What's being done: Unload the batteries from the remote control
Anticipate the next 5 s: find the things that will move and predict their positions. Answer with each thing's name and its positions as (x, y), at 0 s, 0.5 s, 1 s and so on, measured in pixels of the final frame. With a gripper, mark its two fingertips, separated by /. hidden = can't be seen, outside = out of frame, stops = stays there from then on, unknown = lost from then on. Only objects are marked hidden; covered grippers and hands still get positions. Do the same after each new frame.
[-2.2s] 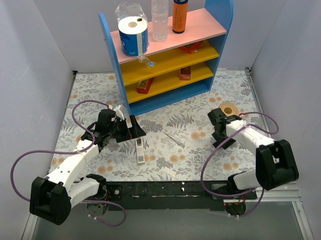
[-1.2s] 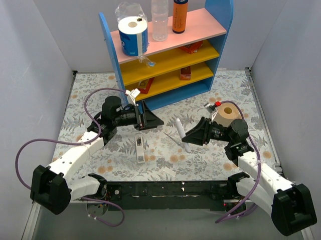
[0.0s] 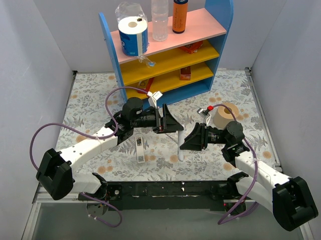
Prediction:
rounded white remote control: (181, 143) (181, 145) (181, 146) (174, 146) (163, 150) (161, 149) (164, 148) (165, 148) (165, 148) (165, 148) (162, 148)
robot's left gripper: (176, 130)/(184, 128) (180, 133)/(187, 131) (181, 135)/(185, 133) (171, 135)/(178, 133) (157, 140)/(165, 137) (155, 139)/(163, 136) (153, 136)/(168, 131) (140, 124)/(153, 118) (134, 132)/(148, 127) (135, 131)/(148, 125) (141, 131)/(152, 127)
robot's right gripper: (180, 146)/(179, 144) (180, 148)/(179, 146) (180, 149)/(179, 148) (179, 140)/(184, 138) (184, 143)/(192, 142) (184, 144)/(192, 143) (185, 147)/(192, 147) (172, 148)/(181, 147) (161, 149)/(172, 148) (164, 154)/(171, 152) (167, 154)/(170, 151)

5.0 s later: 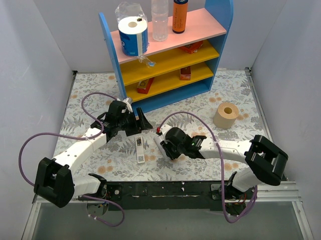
small white battery cover: (159, 142) (158, 141) (158, 141) (158, 140) (159, 140) (157, 141) (153, 144) (150, 145) stops
robot's left gripper: (141, 131)/(152, 127) (148, 132)/(156, 131) (153, 133)/(160, 132) (154, 134)/(160, 133) (148, 129)/(156, 127) (142, 127)/(151, 123) (143, 128)/(151, 125) (146, 134)/(152, 132) (147, 137)/(152, 136) (148, 140)/(153, 139) (149, 140)/(154, 139)

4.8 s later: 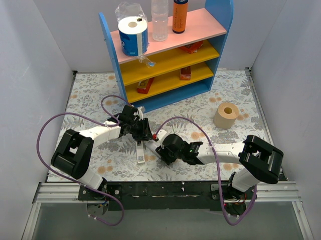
small white battery cover: (150, 145) (150, 145) (150, 145) (150, 145) (150, 145) (149, 144) (148, 143) (152, 135) (153, 133) stops
robot's left gripper: (149, 140)/(154, 139) (149, 140)/(154, 139) (151, 139)/(156, 139) (149, 140)/(155, 140) (149, 141)/(155, 140) (150, 141)/(156, 141) (151, 140)/(157, 140) (156, 136)/(162, 135) (157, 120)/(169, 118) (134, 121)/(150, 116) (122, 136)/(139, 132)
robot's right gripper: (162, 158)/(167, 151) (162, 158)/(167, 152) (162, 158)/(167, 152) (162, 157)/(167, 152) (162, 157)/(167, 152) (162, 158)/(167, 152) (162, 158)/(167, 152) (162, 158)/(167, 152) (162, 157)/(167, 152) (157, 150)/(165, 143) (175, 137)/(184, 134)

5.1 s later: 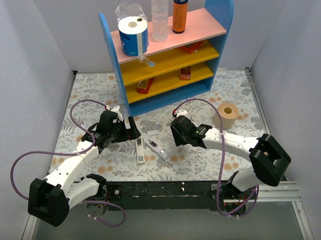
thin clear-handled screwdriver: hidden hidden hidden (173, 136) (159, 141) (159, 139) (160, 137) (161, 136) (159, 131) (156, 126) (158, 128)
robot's left gripper: (124, 137)/(140, 134) (128, 134)/(143, 132) (129, 134)/(144, 132) (136, 134)/(148, 133) (146, 127)/(154, 125) (145, 131)/(153, 127) (148, 130)/(152, 125) (150, 129)/(151, 128) (151, 127)/(151, 126) (148, 121)/(149, 120) (148, 122)/(148, 121)
robot's right gripper: (177, 140)/(186, 137) (179, 145)/(184, 144) (179, 146)/(181, 145) (174, 143)/(174, 143) (166, 148)/(166, 148) (165, 144)/(165, 144) (163, 140)/(163, 140) (162, 139)/(162, 139) (162, 139)/(165, 136) (163, 141)/(171, 137) (160, 129)/(166, 128)

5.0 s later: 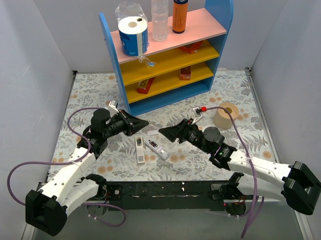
thin clear-handled screwdriver: (158, 128) (158, 128) (157, 129) (157, 127) (157, 121) (164, 115) (158, 126) (148, 134) stops
robot's left gripper: (148, 122)/(148, 122) (148, 123)/(148, 122) (147, 124)/(148, 123) (147, 123)/(147, 122) (144, 131)/(148, 118) (132, 130)/(144, 118) (127, 139)/(134, 129) (129, 145)/(134, 136) (129, 143)/(132, 134) (132, 142)/(132, 140) (131, 145)/(132, 141)
robot's right gripper: (160, 129)/(166, 128) (157, 128)/(161, 127) (156, 130)/(159, 130) (158, 130)/(159, 130) (166, 127)/(167, 127) (170, 118)/(170, 118) (161, 128)/(161, 128) (150, 135)/(151, 134) (150, 135)/(150, 134) (147, 136)/(148, 136) (146, 136)/(147, 135)

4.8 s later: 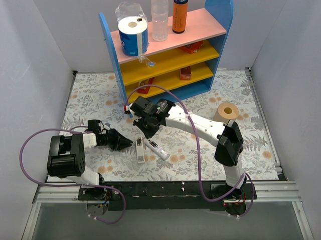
small dark battery: (139, 142) (139, 142) (139, 141) (139, 140) (139, 138) (138, 130) (138, 128) hidden hidden hidden hidden

